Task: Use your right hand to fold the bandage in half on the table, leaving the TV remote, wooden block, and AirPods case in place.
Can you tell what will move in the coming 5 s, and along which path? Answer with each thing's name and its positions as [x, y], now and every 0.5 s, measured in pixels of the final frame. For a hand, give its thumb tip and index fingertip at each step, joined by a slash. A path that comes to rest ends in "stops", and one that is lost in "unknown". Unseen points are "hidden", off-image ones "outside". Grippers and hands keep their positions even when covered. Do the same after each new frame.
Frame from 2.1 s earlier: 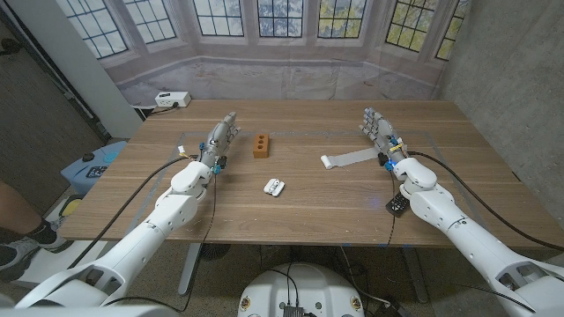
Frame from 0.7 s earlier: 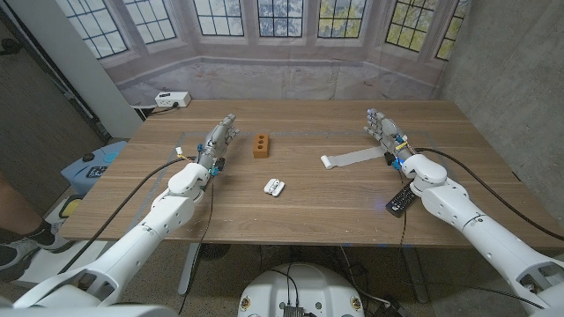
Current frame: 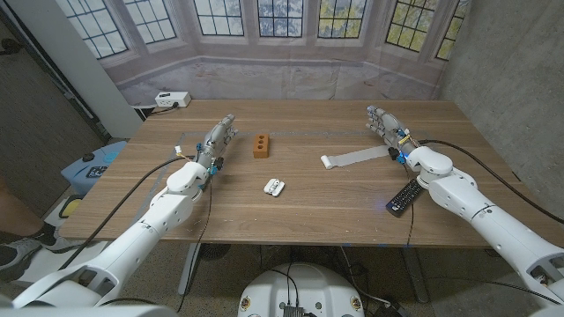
right robot hand: [367, 126]/[368, 108] [372, 122]/[372, 104] [377, 121]/[374, 104] [382, 120]/[376, 104] [387, 119]/[378, 104] [389, 120]/[381, 107] [391, 120]/[384, 111] [394, 121]/[387, 115] [398, 125]/[391, 119] [401, 129]/[394, 124] [404, 133]/[398, 129]

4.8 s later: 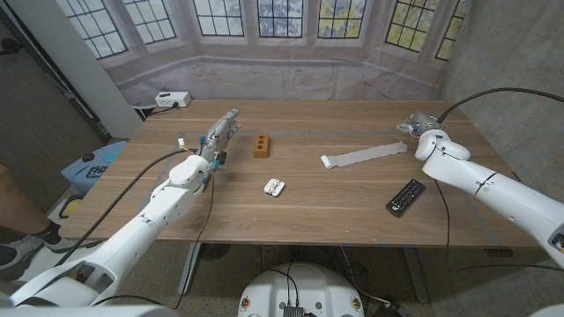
right robot hand: [404, 131]/[397, 127] [405, 135]/[399, 131] [404, 139]/[398, 135] [402, 143]/[397, 137] [401, 145]/[395, 140] [401, 148]/[395, 142] stops

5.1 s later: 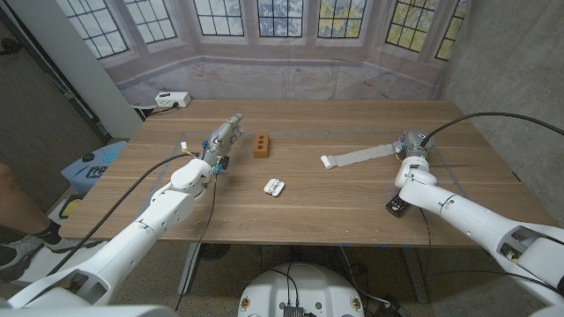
left robot hand: [244, 131]/[241, 114] [244, 131]/[241, 114] [244, 132]/[241, 115] [245, 132]/[242, 116] [246, 132]/[243, 116] [244, 132]/[242, 116] [240, 132]/[239, 116] [237, 132]/[237, 115] stops
right robot hand: [398, 151]/[394, 144] [398, 150]/[395, 144] [398, 148]/[396, 144] [398, 146]/[396, 142] [397, 144]/[395, 141] [395, 142]/[394, 139] [393, 141]/[392, 137] [390, 139]/[389, 135] [386, 136]/[385, 132] [382, 134]/[381, 129] [380, 133]/[378, 129]

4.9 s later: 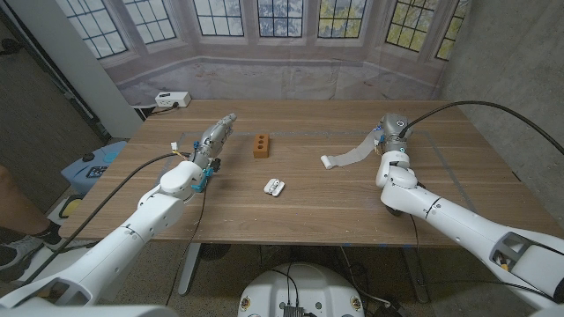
right robot hand: [380, 133]/[378, 129] [379, 134]/[378, 129] [378, 134]/[378, 130] [377, 135]/[377, 131] [376, 138]/[376, 134] [375, 142]/[375, 137] [374, 145]/[374, 140] [371, 147]/[371, 143] [367, 150]/[367, 145] [362, 152]/[362, 148] [359, 154]/[359, 150]

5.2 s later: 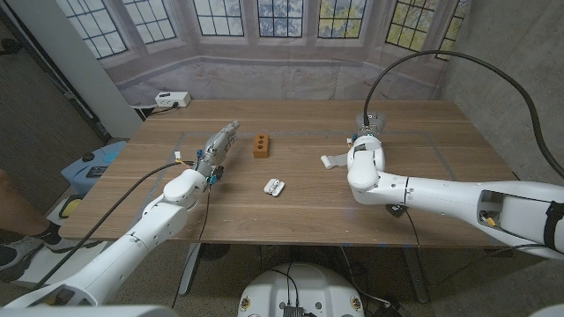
right robot hand: [358, 155]/[358, 151] [355, 156]/[355, 151] [354, 158]/[354, 153] [353, 159]/[353, 154] [351, 160]/[351, 155] [350, 160]/[350, 156] [349, 160]/[349, 156] [347, 160]/[347, 155] [346, 160]/[347, 154] [345, 159]/[348, 152] [344, 158]/[347, 149]

